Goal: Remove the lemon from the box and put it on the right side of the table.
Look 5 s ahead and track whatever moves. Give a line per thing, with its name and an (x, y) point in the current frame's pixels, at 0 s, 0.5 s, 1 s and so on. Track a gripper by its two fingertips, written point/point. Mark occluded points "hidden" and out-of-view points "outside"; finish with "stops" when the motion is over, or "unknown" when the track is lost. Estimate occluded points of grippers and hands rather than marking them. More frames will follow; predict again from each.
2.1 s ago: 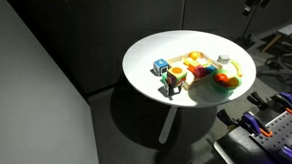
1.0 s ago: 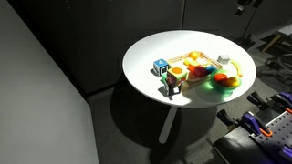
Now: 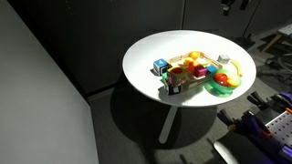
gripper: (243, 10)/(227, 16) (231, 17)/(216, 22) (224, 19)/(211, 23) (224, 19)/(211, 23) (223, 27)/(209, 31) (220, 32)/(207, 36) (218, 39)/(206, 42) (216, 46)/(205, 49) (212, 51)/(201, 54) stops

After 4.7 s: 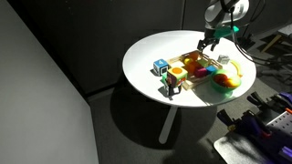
gripper: (212, 51)/(201, 55) (210, 50)/(200, 54) (209, 51)/(199, 54) (207, 52)/(197, 56) (207, 54)/(197, 57) (206, 55)/(196, 58) (206, 55)/(196, 59) (206, 56)/(196, 60) (206, 56)/(196, 60) (206, 57)/(196, 61) (207, 59)/(197, 63)

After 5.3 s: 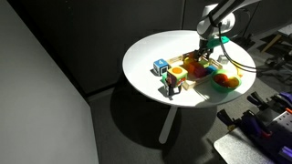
gripper: (207, 59)/(197, 63) (207, 60)/(197, 64) (206, 61)/(196, 65) (207, 61)/(197, 65) (209, 61)/(200, 65) (210, 61)/(201, 65) (210, 61)/(201, 65) (210, 59)/(200, 64) (209, 58)/(199, 62) (208, 55)/(198, 59) (206, 53)/(196, 58)

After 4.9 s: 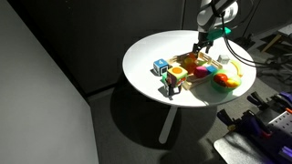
gripper: (207, 53)/(197, 58) (203, 56)/(193, 59) (201, 58)/(189, 60) (200, 59)/(188, 60) (198, 58)/(187, 59) (196, 60)/(185, 61) (195, 59)/(184, 60) (195, 59)/(183, 60) (193, 60)/(184, 61) stops

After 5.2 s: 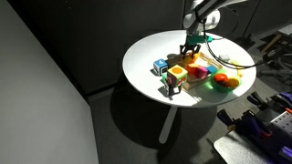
yellow lemon: (188, 59) (193, 54) (199, 49) (206, 47) (208, 48) (209, 50) (209, 52) stops
gripper: (192, 58)/(184, 59) (196, 54)/(188, 54) (204, 49)/(196, 49) (211, 47)/(202, 47) (215, 47)/(206, 47) (216, 49)/(208, 50) (215, 51)/(207, 52) (217, 50)/(205, 51) (215, 49)/(203, 50) (213, 46)/(201, 48) (217, 47)/(204, 49)

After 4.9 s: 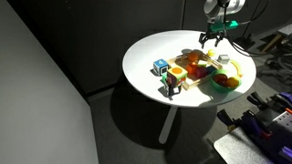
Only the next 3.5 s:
gripper: (216, 47)/(203, 48) (221, 48)/(207, 51) (226, 50)/(212, 53) (231, 50)/(217, 54) (234, 49)/(219, 53) (236, 46)/(221, 50) (239, 42)/(224, 47) (242, 40)/(226, 44)

